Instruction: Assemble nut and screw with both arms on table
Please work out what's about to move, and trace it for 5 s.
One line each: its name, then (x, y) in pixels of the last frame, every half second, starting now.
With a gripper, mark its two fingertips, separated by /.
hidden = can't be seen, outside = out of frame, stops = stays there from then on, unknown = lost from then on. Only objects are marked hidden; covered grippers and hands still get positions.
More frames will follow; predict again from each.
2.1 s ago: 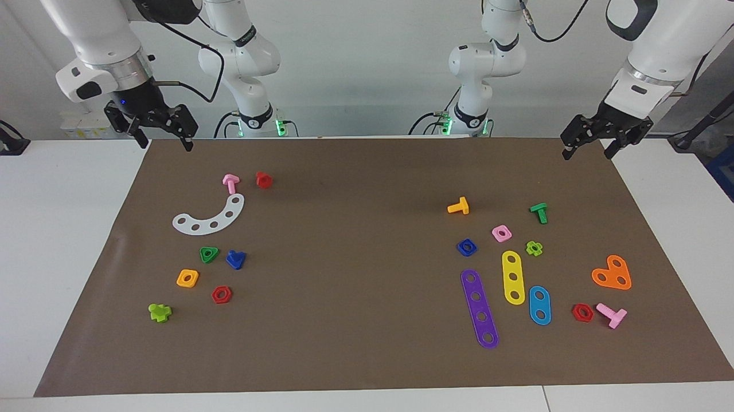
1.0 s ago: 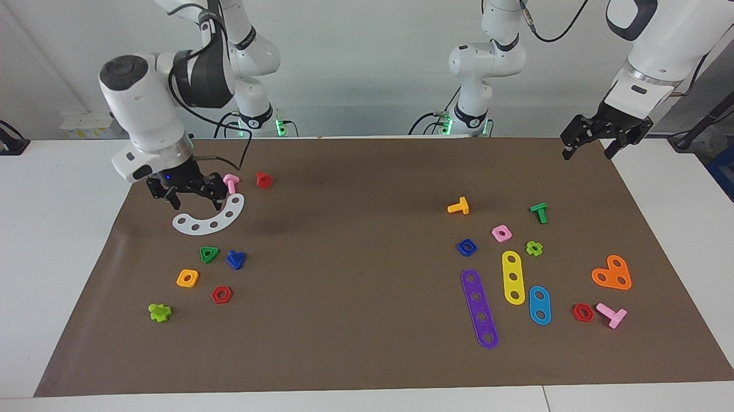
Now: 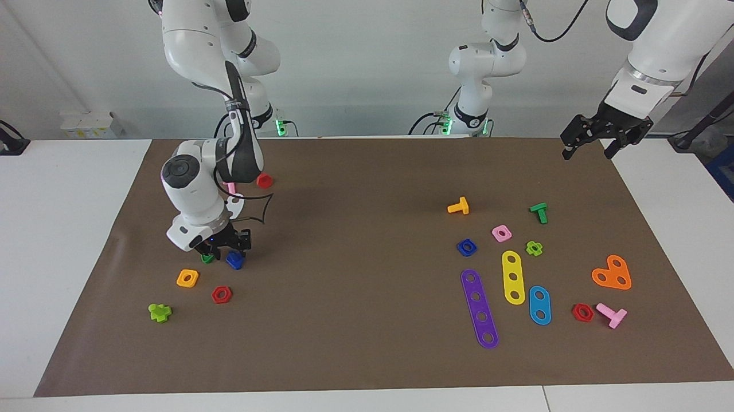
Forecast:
blue screw with triangular head: (235, 260) (234, 260) (233, 260) (231, 261) (272, 243) (350, 229) (376, 230) (379, 240) stops
robot's left gripper: (569, 156)/(608, 155) (569, 156)/(608, 155) (569, 156)/(608, 155) (569, 156)/(608, 155) (569, 156)/(608, 155) (569, 156)/(608, 155) (569, 156)/(608, 155) (568, 155)/(607, 154) (558, 156)/(598, 155) (521, 169)/(560, 171) (484, 210)/(517, 206)
robot's right gripper: (218, 257)/(243, 254) (223, 257)/(239, 255) (225, 258)/(238, 257) (227, 259)/(234, 258) (260, 239)/(268, 239) (349, 224)/(356, 224) (379, 230)/(386, 231) (376, 238)/(383, 239) (365, 238)/(389, 241) (284, 215)/(320, 223) (189, 173)/(228, 179)

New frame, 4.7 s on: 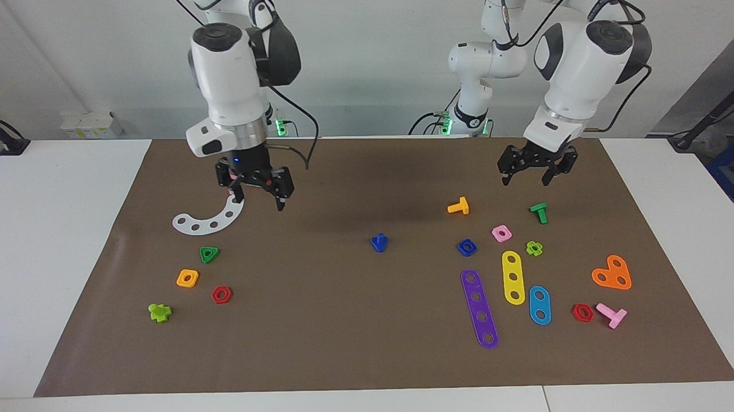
blue square nut: (467, 247) (467, 247) (467, 247) (467, 247) (467, 247) (467, 247) (468, 248) (447, 247) (408, 240) (386, 235) (382, 233)
robot's left gripper: (509, 181)/(546, 181) (477, 225)/(508, 219) (460, 244)/(485, 235) (460, 253)/(479, 242) (456, 251)/(472, 243) (456, 250)/(471, 243) (458, 249)/(471, 244) (443, 248)/(457, 243) (397, 240)/(413, 237) (375, 233)/(391, 232) (373, 233)/(388, 231)
robot's right gripper: (242, 201)/(280, 208) (167, 163)/(205, 168) (142, 148)/(182, 153) (143, 148)/(183, 153) (142, 148)/(183, 153) (138, 147)/(178, 153) (143, 146)/(184, 151) stops

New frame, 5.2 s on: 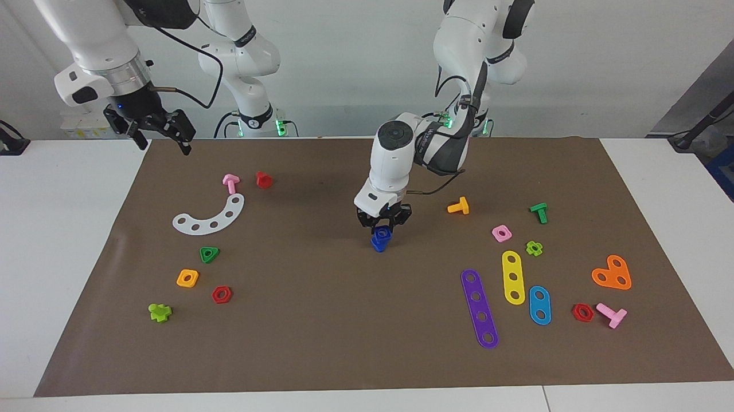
robot's left gripper: (372, 232)/(388, 231) (370, 232)/(386, 231) (371, 233)/(387, 232) (371, 234)/(387, 233) (367, 235)/(390, 233) (380, 236)/(406, 232) (461, 210)/(490, 206) (518, 169)/(555, 167) (537, 153)/(575, 152) stops

